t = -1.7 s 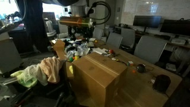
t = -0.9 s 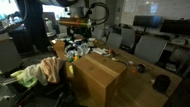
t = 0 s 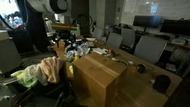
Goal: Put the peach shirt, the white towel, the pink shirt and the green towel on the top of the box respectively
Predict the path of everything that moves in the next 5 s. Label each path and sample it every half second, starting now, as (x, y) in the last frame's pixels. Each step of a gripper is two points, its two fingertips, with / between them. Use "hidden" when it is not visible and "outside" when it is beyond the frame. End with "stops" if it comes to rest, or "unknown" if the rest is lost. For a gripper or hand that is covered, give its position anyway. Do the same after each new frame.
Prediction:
gripper: (71, 47)/(59, 48) (67, 51)/(55, 51) (68, 53)/(57, 54) (68, 55)/(57, 55) (71, 57)/(60, 58) (68, 60)/(57, 62) (62, 58)/(50, 58) (59, 60)/(47, 60) (58, 63)/(46, 62) (57, 62)/(47, 62) (53, 63)/(50, 63)

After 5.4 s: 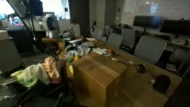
peach shirt: (53, 67) (57, 60) (61, 53) (67, 47) (82, 42) (94, 42) (101, 43) (105, 48) (107, 66) stops
gripper: (55, 60)/(54, 60) (57, 54)/(56, 54) (60, 46)/(59, 46) (68, 35)/(67, 35) (83, 30)/(82, 30) (96, 31)/(96, 31) (104, 33)/(103, 33) (109, 35)/(108, 35) (111, 38)/(106, 36) (106, 45)/(97, 43) (92, 54)/(81, 53)

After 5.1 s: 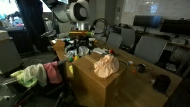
gripper: (90, 55)/(79, 54) (73, 55)/(62, 57) (61, 54)/(50, 55) (59, 55)/(48, 54) (61, 58)/(51, 56) (61, 59)/(51, 58) (55, 63)/(43, 63) (49, 60)/(37, 61) (45, 62)/(33, 62) (41, 66)/(28, 67) (39, 67)/(25, 67)

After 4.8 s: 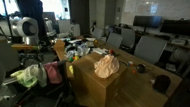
white towel: (36, 74) (36, 74) (36, 74) (36, 74) (37, 72) (36, 68) (42, 58) (52, 45) (68, 40) (78, 40) (85, 41)
gripper: (39, 67)/(25, 68) (39, 66)/(26, 67) (40, 67)/(28, 67) (38, 68)/(32, 68) (37, 65)/(35, 65) (37, 59)/(36, 59) (42, 49)/(41, 49) (53, 35)/(51, 35) (69, 29)/(68, 29) (83, 31)/(81, 31) (89, 33)/(88, 33)

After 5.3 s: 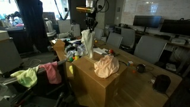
white towel: (88, 42) (91, 62) stops
gripper: (91, 33)/(90, 32) (93, 37)/(88, 35) (92, 47)/(82, 46) (79, 57)/(68, 57) (64, 61)/(51, 62) (58, 60)/(46, 60) (58, 63)/(47, 62) (59, 64)/(48, 63) (58, 65)/(48, 63) (58, 66)/(47, 65) (56, 66)/(50, 66)

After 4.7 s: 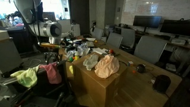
pink shirt: (53, 73) (54, 72) (55, 70) (57, 65) (61, 56) (66, 47) (78, 43) (90, 43) (96, 43) (97, 62) (97, 64)
gripper: (57, 66)/(48, 65) (55, 66)/(52, 66) (54, 66)/(53, 66) (55, 59)/(53, 59) (57, 48)/(56, 48) (65, 40)/(63, 40) (76, 35)/(75, 35) (88, 34)/(87, 34) (95, 34)/(94, 34) (99, 36)/(95, 33) (98, 40)/(91, 36)

